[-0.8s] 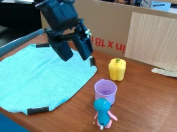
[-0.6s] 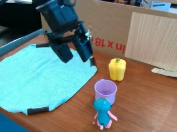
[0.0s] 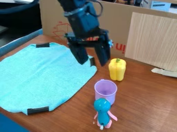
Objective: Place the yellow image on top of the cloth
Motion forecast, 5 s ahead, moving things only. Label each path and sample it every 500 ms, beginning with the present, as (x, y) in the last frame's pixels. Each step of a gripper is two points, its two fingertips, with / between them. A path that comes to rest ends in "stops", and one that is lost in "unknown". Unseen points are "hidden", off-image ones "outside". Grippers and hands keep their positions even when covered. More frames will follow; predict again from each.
yellow bell pepper: (117, 69) (117, 69) (117, 69) (117, 69) (121, 70) (121, 68) (106, 64) (80, 68) (56, 79) (47, 82) (48, 81)
black robot gripper: (84, 62)/(105, 64) (95, 59)/(117, 64) (106, 55)/(128, 59) (112, 60)/(134, 63) (118, 63)/(131, 65) (117, 62)/(124, 63) (101, 57)/(105, 57) (73, 61)/(76, 60) (48, 71)/(53, 70) (40, 75)/(44, 74) (41, 75)/(45, 74)

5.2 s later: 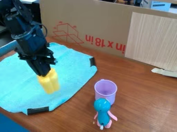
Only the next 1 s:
yellow bell pepper: (49, 81) (47, 83) (45, 86)
black robot gripper: (42, 75)/(46, 75) (40, 77)/(44, 77) (39, 79)/(43, 79)

